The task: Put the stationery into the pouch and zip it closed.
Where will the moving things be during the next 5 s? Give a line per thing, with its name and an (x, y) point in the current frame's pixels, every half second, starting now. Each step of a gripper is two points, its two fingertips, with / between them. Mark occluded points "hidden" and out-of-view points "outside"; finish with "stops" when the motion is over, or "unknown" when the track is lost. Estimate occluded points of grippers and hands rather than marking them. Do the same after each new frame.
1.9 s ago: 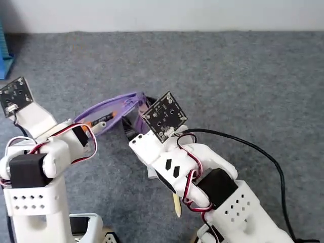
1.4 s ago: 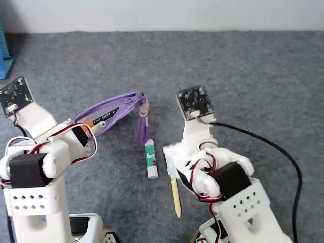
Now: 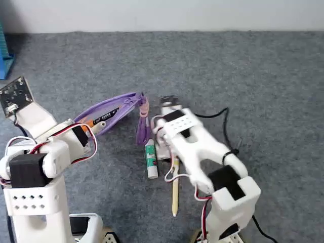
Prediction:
purple mesh zipper pouch: (105, 119) (107, 127) (107, 129) (107, 129) (107, 129) (107, 130) (104, 129) (94, 126) (86, 124) (80, 124) (74, 125)
pale yellow pen: (176, 187) (183, 179) (180, 160) (147, 123) (118, 99) (114, 113) (114, 131) hidden hidden hidden hidden
orange and black pen: (101, 119) (105, 123) (107, 124) (107, 124) (107, 124) (106, 125) (102, 126) (91, 126) (83, 126) (78, 126) (73, 127)
small white utility knife: (96, 129) (99, 133) (100, 135) (100, 135) (100, 135) (100, 136) (95, 137) (86, 133) (78, 130) (73, 131) (68, 131)
left gripper: (81, 131)/(85, 134) (83, 133)/(87, 137) (84, 134)/(88, 138) (84, 134)/(88, 138) (84, 134)/(88, 138) (84, 134)/(88, 138) (80, 134)/(84, 138) (70, 133)/(74, 137) (62, 133)/(66, 137) (57, 134)/(61, 137) (52, 134)/(57, 138)
right gripper: (169, 163)/(182, 160) (177, 155)/(187, 153) (175, 137)/(187, 134) (140, 105)/(157, 99) (109, 81)/(126, 75) (112, 86)/(131, 77) (128, 105)/(150, 96) (145, 128)/(166, 121) (153, 145)/(174, 141) (149, 147)/(167, 143) (145, 150)/(160, 146)

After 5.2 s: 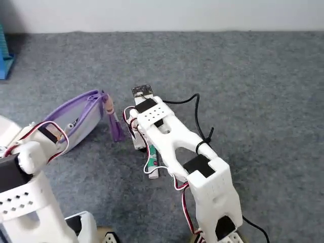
purple mesh zipper pouch: (72, 125) (79, 124) (85, 124) (88, 124) (91, 127) (91, 131) (90, 132) (90, 132) (90, 125) stops
pale yellow pen: hidden hidden hidden hidden (87, 137) hidden hidden hidden (89, 129) stops
green and white glue stick: (152, 159) (128, 139) (105, 119) (79, 101) (86, 104) (85, 105) (80, 105) (82, 109) (114, 130) (182, 147) (202, 166)
orange and black pen: (71, 128) (76, 127) (81, 126) (83, 127) (84, 129) hidden hidden hidden (86, 124) stops
small white utility knife: (66, 132) (69, 135) (72, 138) (73, 139) hidden hidden hidden hidden hidden hidden hidden
left gripper: (51, 135)/(55, 138) (58, 136)/(62, 139) (65, 136)/(69, 140) (68, 137)/(72, 140) stops
right gripper: (143, 151)/(157, 147) (118, 126)/(135, 121) (93, 102)/(114, 95) (66, 84)/(86, 76) (69, 93)/(86, 84) (66, 95)/(82, 85) (60, 95)/(76, 85) (63, 101)/(79, 91) (98, 126)/(113, 112) (172, 138)/(187, 134) (192, 159)/(206, 155)

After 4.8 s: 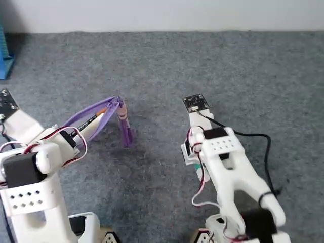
green and white glue stick: (199, 165) (206, 169) (193, 160) (181, 151) (161, 136) (116, 103) (95, 107) (86, 114) (78, 132) (75, 139) (75, 139)
right gripper: (190, 157)/(204, 153) (195, 161)/(211, 156) (181, 152)/(197, 145) (166, 143)/(183, 134) (146, 126)/(164, 116) (106, 87)/(128, 80) (85, 90)/(105, 84) (86, 94)/(102, 89) (124, 101)/(131, 98) (130, 115)/(135, 112) (121, 124)/(130, 117)

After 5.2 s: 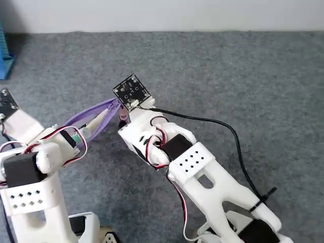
purple mesh zipper pouch: (90, 126) (90, 126) (90, 126) (91, 126) (113, 145) (124, 147) (126, 134) (137, 125) (143, 119) (144, 112) (153, 149)
pale yellow pen: (93, 125) (93, 125) (93, 125) (96, 125) (113, 140) (122, 144) (125, 141) (142, 147) (145, 140) (151, 129) (148, 147)
green and white glue stick: (75, 139) (75, 139) (75, 139) (77, 138) (103, 162) (107, 159) (114, 153) (134, 149) hidden hidden hidden
orange and black pen: (85, 126) (85, 126) (85, 126) (88, 125) (107, 133) (116, 137) (121, 137) (133, 141) (148, 134) (154, 123) (153, 165)
left gripper: (69, 137)/(73, 140) (69, 137)/(73, 140) (69, 137)/(73, 140) (69, 134)/(77, 135) (96, 109)/(129, 105) (108, 103)/(150, 98) (98, 113)/(143, 105) (79, 128)/(131, 117) (76, 135)/(120, 127) (89, 141)/(119, 135) (99, 119)/(128, 114)
right gripper: (119, 124)/(130, 116) (118, 116)/(128, 110) (118, 108)/(127, 103) (135, 116)/(145, 109) (156, 145)/(166, 138) (160, 135)/(170, 126) (156, 101)/(167, 91) (154, 81)/(166, 69) (158, 77)/(170, 64) (164, 75)/(177, 62) (175, 94)/(186, 82)

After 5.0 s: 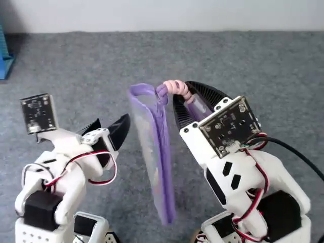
purple mesh zipper pouch: (153, 149) (153, 142) (154, 144) (156, 147) (154, 148) (148, 151) (142, 153) (147, 146) (160, 131) (167, 128) (170, 132)
pale yellow pen: (148, 147) (151, 165) (152, 165) (153, 166) (152, 165) (149, 163) (146, 160) (148, 150) (155, 133) (161, 130) (168, 134)
green and white glue stick: hidden (163, 147) (163, 148) (165, 149) (162, 150) (155, 153) (148, 156) (151, 149) (160, 135) (168, 134) (178, 137)
orange and black pen: (153, 165) (160, 162) (160, 163) (161, 165) (159, 164) (155, 164) (151, 163) (150, 154) (149, 140) (152, 136) (158, 138)
cream pen with clip: hidden hidden hidden hidden hidden hidden hidden hidden (150, 132) (152, 133) (156, 135)
left gripper: (99, 119)/(128, 114) (94, 126)/(126, 122) (92, 127)/(126, 127) (115, 122)/(148, 127) (131, 121)/(160, 128) (130, 127)/(150, 132) (128, 133)/(139, 135) (121, 141)/(129, 142) (111, 149)/(118, 151) (92, 150)/(123, 150) (73, 149)/(99, 144)
right gripper: (175, 94)/(186, 82) (169, 115)/(180, 106) (171, 120)/(182, 110) (175, 126)/(186, 116) (176, 120)/(188, 111) (180, 108)/(191, 97) (183, 95)/(194, 83) (195, 90)/(205, 80) (212, 91)/(222, 83) (221, 104)/(231, 97) (224, 128)/(232, 126)

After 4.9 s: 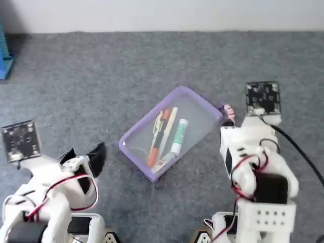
left gripper: (73, 149)/(104, 142) (72, 151)/(77, 151) (81, 152)/(86, 152) (87, 157)/(91, 156) stops
right gripper: (224, 123)/(232, 120) (223, 149)/(229, 146) (216, 164)/(222, 162) (213, 174)/(218, 172) (211, 177)/(216, 175) stops

